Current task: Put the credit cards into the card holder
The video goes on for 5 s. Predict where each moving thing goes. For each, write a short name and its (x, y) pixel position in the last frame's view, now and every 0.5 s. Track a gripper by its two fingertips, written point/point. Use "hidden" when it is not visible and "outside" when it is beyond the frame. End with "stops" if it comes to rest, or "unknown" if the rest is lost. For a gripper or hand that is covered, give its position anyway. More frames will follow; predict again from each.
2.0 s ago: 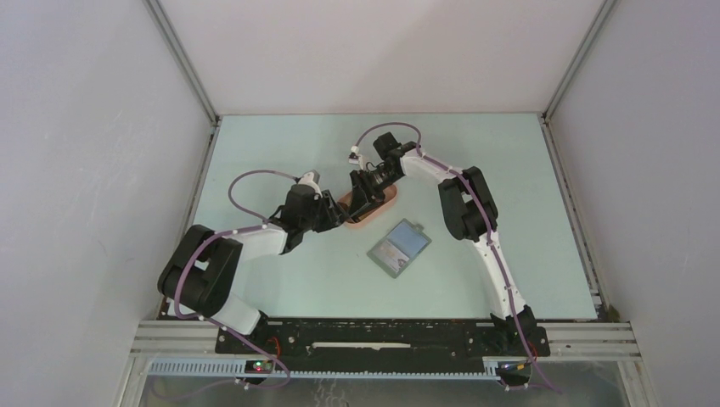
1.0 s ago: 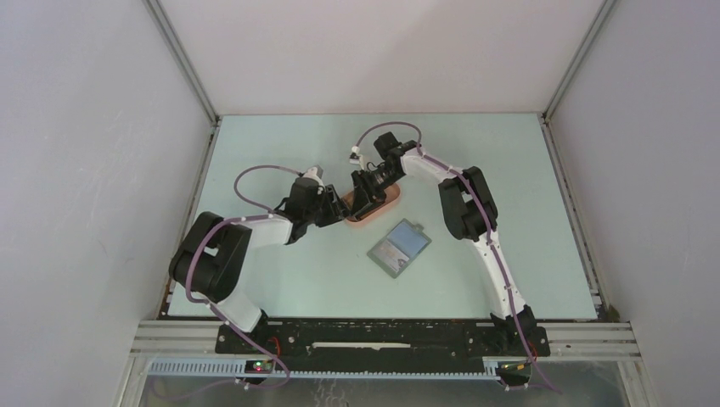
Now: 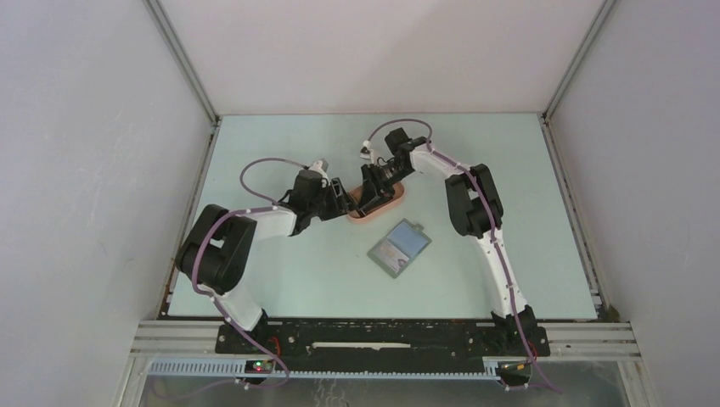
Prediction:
black credit card: (367, 206) (367, 205) (368, 204) (368, 203) (368, 203) (368, 202) (365, 201) (362, 191) (368, 216) (372, 245) (374, 253)
robot's left gripper: (343, 211)/(356, 207) (346, 209)/(359, 205) (345, 210)/(359, 206) (343, 199)/(357, 195) (346, 198)/(356, 193) (351, 194)/(359, 189) (356, 193)/(356, 193) (357, 184)/(357, 184) (363, 202)/(363, 202) (365, 242)/(365, 242) (371, 250)/(371, 250)
robot's right gripper: (359, 208)/(366, 209) (360, 206)/(368, 207) (361, 206)/(368, 207) (363, 205)/(369, 207) (363, 205)/(369, 207) (363, 205)/(369, 207) (362, 203)/(369, 206) (368, 193)/(378, 189) (399, 215)/(405, 198) (416, 223)/(426, 217) (414, 235)/(425, 229)

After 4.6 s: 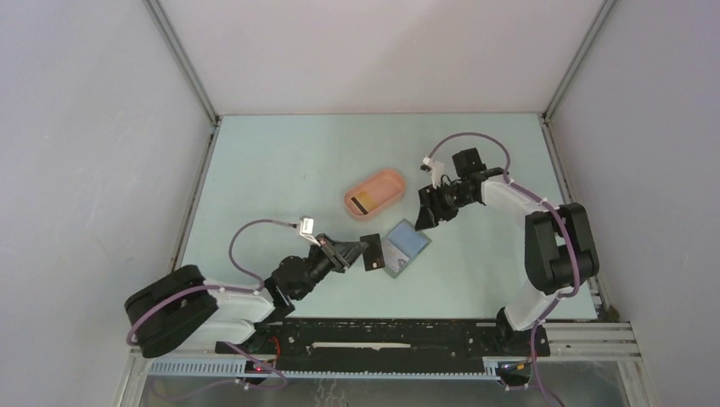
black credit card: (372, 252) (375, 253) (377, 249) (379, 237) (385, 230) (387, 237) (385, 254) stops
robot's left gripper: (366, 242)/(366, 242) (371, 249)/(371, 249) (370, 240)/(370, 240) (370, 229)/(370, 229) (381, 218)/(381, 218) (362, 222)/(374, 239) (363, 238)/(376, 256) (376, 248)/(382, 258) (379, 246)/(379, 246) (369, 248)/(369, 248) (375, 248)/(375, 248)
robot's right gripper: (415, 228)/(426, 222) (413, 236)/(423, 231) (411, 246)/(420, 242) (408, 234)/(410, 220) (394, 245)/(393, 239) (395, 248)/(395, 248) (393, 266)/(393, 266) (394, 266)/(394, 266) (397, 273)/(393, 262) (410, 242)/(416, 230) (413, 247)/(422, 238)

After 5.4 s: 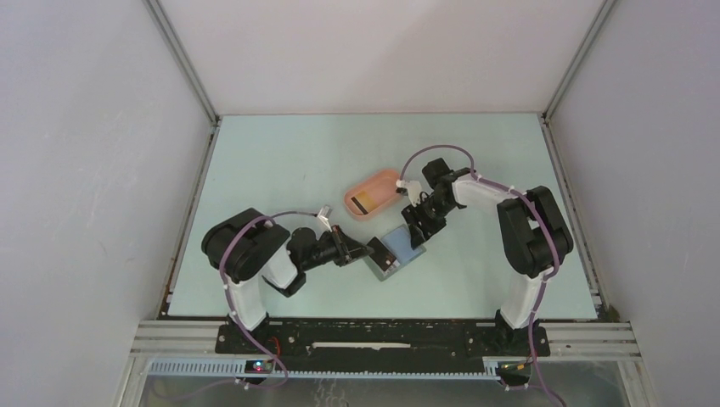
robot's left gripper: (373, 249)/(373, 249) (379, 253)/(379, 253) (377, 250)/(377, 250) (376, 251)/(376, 251) (378, 251)/(378, 251) (380, 250)/(380, 250) (381, 251)/(381, 251) (383, 250)/(383, 250) stops

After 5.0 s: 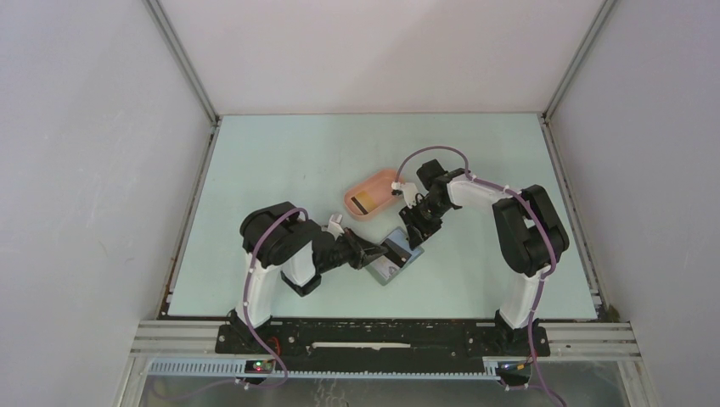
robot's left gripper: (388, 249)/(388, 249) (388, 247)/(389, 247) (388, 248)/(389, 247) (388, 248)/(389, 247) (388, 248)/(389, 247) (388, 248)/(389, 246) (388, 248)/(389, 245) (386, 248)/(388, 245) (379, 248)/(381, 246) (359, 226)/(371, 231) (347, 240)/(368, 247)
robot's right gripper: (411, 248)/(417, 243) (408, 249)/(418, 241) (409, 238)/(413, 232) (383, 263)/(383, 263) (382, 264)/(382, 264) (386, 257)/(386, 257) (393, 250)/(393, 250) (397, 248)/(397, 247) (404, 242)/(405, 237) (410, 238)/(411, 232) (413, 244)/(414, 238)

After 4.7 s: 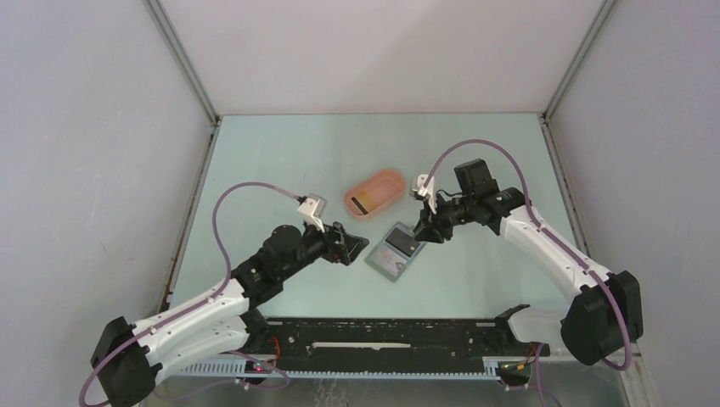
robot's left gripper: (347, 231)/(367, 240) (348, 250)/(368, 255) (352, 244)/(369, 248) (360, 243)/(375, 245) (369, 254)/(379, 254) (383, 248)/(389, 248) (384, 247)/(391, 247) (377, 241)/(384, 242) (368, 236)/(376, 237) (365, 235)/(373, 236) (362, 238)/(370, 239)

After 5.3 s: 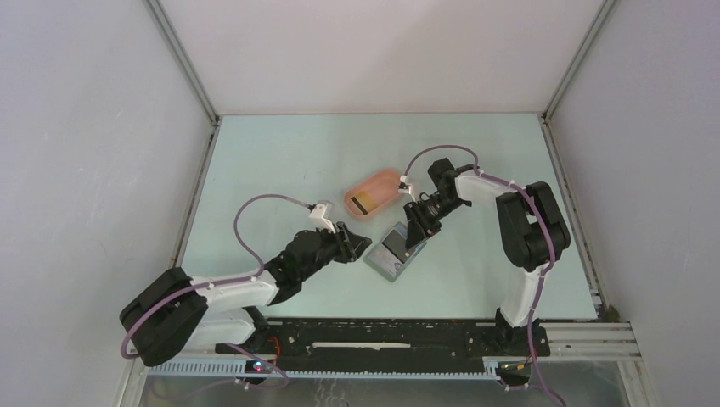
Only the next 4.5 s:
black credit card: (397, 246) (396, 246) (392, 251) (387, 259) stops
robot's left gripper: (361, 239)/(370, 239) (367, 241)/(374, 241) (367, 246)/(374, 246) (359, 247)/(367, 247) (338, 229)/(357, 233) (319, 211)/(344, 209) (332, 210)/(347, 208) (339, 208)/(352, 207) (347, 206)/(353, 205) (347, 208)/(353, 207)
robot's right gripper: (406, 248)/(410, 246) (405, 249)/(409, 247) (396, 255)/(400, 252) (390, 263)/(394, 258) (397, 243)/(400, 233) (379, 189)/(385, 174) (360, 191)/(371, 186) (360, 195)/(372, 191) (359, 197)/(372, 194) (359, 200)/(371, 197)

